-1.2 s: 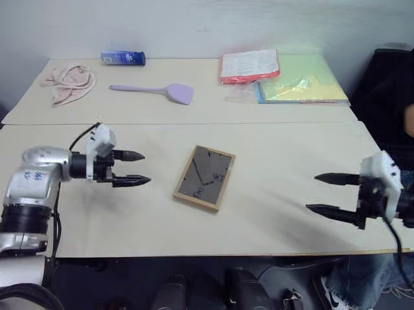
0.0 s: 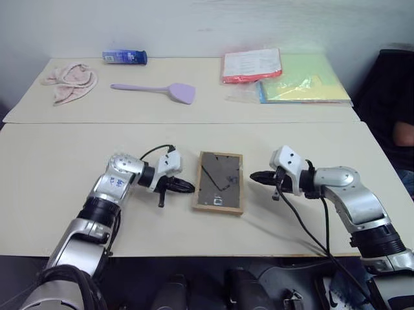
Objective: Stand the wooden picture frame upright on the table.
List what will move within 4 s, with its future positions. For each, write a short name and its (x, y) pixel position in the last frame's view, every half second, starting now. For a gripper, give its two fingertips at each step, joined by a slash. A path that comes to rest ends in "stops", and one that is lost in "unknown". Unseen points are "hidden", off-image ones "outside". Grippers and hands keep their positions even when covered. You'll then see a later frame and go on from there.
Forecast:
wooden picture frame: (219, 182) (222, 182) (223, 180) (227, 173) (227, 166) (228, 159) (228, 155) (225, 153) (223, 136)
left gripper: (193, 191)/(195, 189) (200, 196)/(203, 194) (210, 200)/(215, 196) (219, 195)/(221, 193) (215, 190)/(218, 188) (215, 184)/(217, 181) (215, 180)/(217, 177) (209, 178)/(213, 173) (175, 163)/(183, 176)
right gripper: (250, 176)/(251, 178) (247, 186)/(248, 188) (245, 197)/(246, 199) (249, 190)/(247, 196) (243, 145)/(234, 167) (248, 152)/(237, 178) (259, 140)/(254, 168) (245, 136)/(245, 150) (232, 132)/(230, 143)

